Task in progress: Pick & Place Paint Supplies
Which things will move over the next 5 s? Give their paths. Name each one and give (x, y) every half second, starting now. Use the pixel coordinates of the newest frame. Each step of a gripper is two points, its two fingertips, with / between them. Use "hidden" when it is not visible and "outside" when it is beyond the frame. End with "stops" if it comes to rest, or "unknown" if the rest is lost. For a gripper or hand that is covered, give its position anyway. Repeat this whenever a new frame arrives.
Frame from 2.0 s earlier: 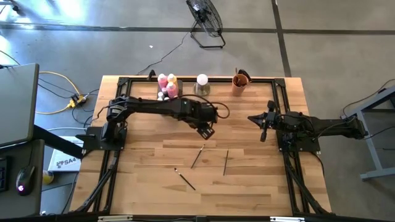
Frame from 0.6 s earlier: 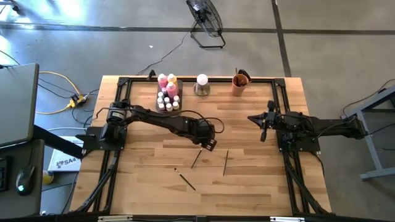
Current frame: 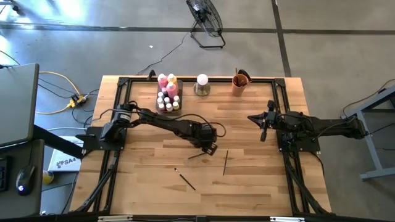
robot's left gripper: (202, 144)/(207, 147) (204, 140)/(207, 145) (217, 143)/(217, 150) (215, 148)/(216, 155) (214, 146)/(215, 153) (213, 146)/(214, 153) (213, 149)/(214, 155) (211, 149)/(212, 156) (211, 151)/(211, 153) stops

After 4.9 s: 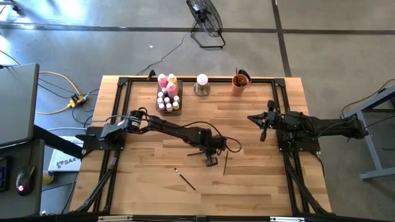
thin white-tipped paintbrush: (202, 152) (211, 124) (224, 94) (239, 77) (244, 73) (241, 74) (240, 77) stops
robot's left gripper: (212, 153)/(212, 153) (220, 139)/(220, 139) (238, 92)/(238, 92) (249, 60)/(249, 60) (255, 65)/(255, 65) (251, 64)/(251, 64) (248, 70)/(248, 70) (247, 70)/(248, 72) (244, 58)/(248, 65) (222, 70)/(226, 77) (225, 101)/(226, 103)

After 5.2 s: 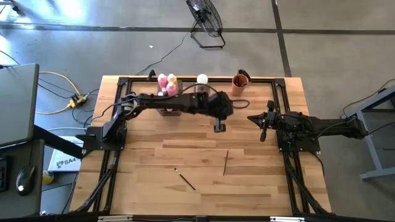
robot's left gripper: (229, 112)/(229, 112) (235, 118)/(236, 119) (228, 115)/(228, 116) (184, 114)/(184, 114) (164, 117)/(164, 117) stops
robot's right gripper: (247, 117)/(247, 117) (247, 117)/(247, 117) (247, 117)/(247, 117) (248, 116)/(248, 116) (246, 114)/(246, 114) (243, 116)/(243, 115) (242, 118)/(242, 118) (244, 112)/(244, 112) (239, 114)/(239, 114) (242, 123)/(242, 123) (238, 140)/(238, 140)

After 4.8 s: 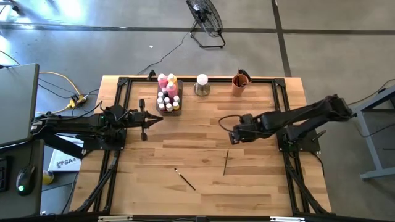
thin dark paintbrush: (226, 162) (226, 162) (226, 162) (226, 162) (226, 162) (227, 162) (231, 162) (230, 159) (226, 146) (226, 119) (233, 95)
robot's right gripper: (242, 136)/(243, 136) (234, 143)/(234, 143) (227, 149)/(230, 149) (227, 145)/(230, 144) (228, 144)/(231, 144) (228, 145)/(231, 144) (230, 144)/(230, 144) (228, 141)/(228, 141) (224, 132)/(224, 132) (229, 108)/(229, 108) (239, 80)/(239, 80)

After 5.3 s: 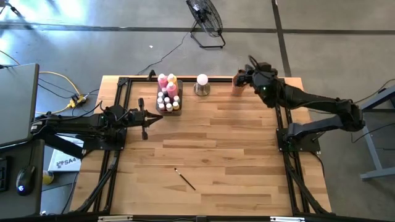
robot's right gripper: (246, 67)/(246, 67) (249, 62)/(249, 62) (241, 64)/(241, 64) (237, 66)/(238, 66) (233, 63)/(238, 62) (218, 85)/(219, 82) (219, 108)/(219, 108) (237, 107)/(237, 107) (231, 112)/(231, 112) (238, 109)/(238, 109) (237, 112)/(237, 112)

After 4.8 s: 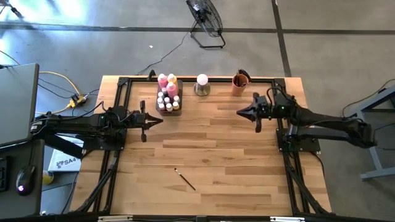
robot's left gripper: (163, 120)/(164, 121) (164, 119)/(164, 120) (168, 123)/(168, 124) (173, 135)/(173, 136) (177, 138)/(177, 138) (174, 147)/(174, 148) (175, 154)/(174, 155) (178, 162)/(175, 167) (178, 168)/(174, 172) stops
robot's right gripper: (237, 112)/(237, 112) (236, 114)/(236, 114) (236, 114)/(236, 114) (236, 115)/(236, 115) (236, 113)/(236, 113) (236, 113)/(236, 113) (236, 113)/(236, 113) (233, 115)/(233, 115) (231, 118)/(231, 118) stops

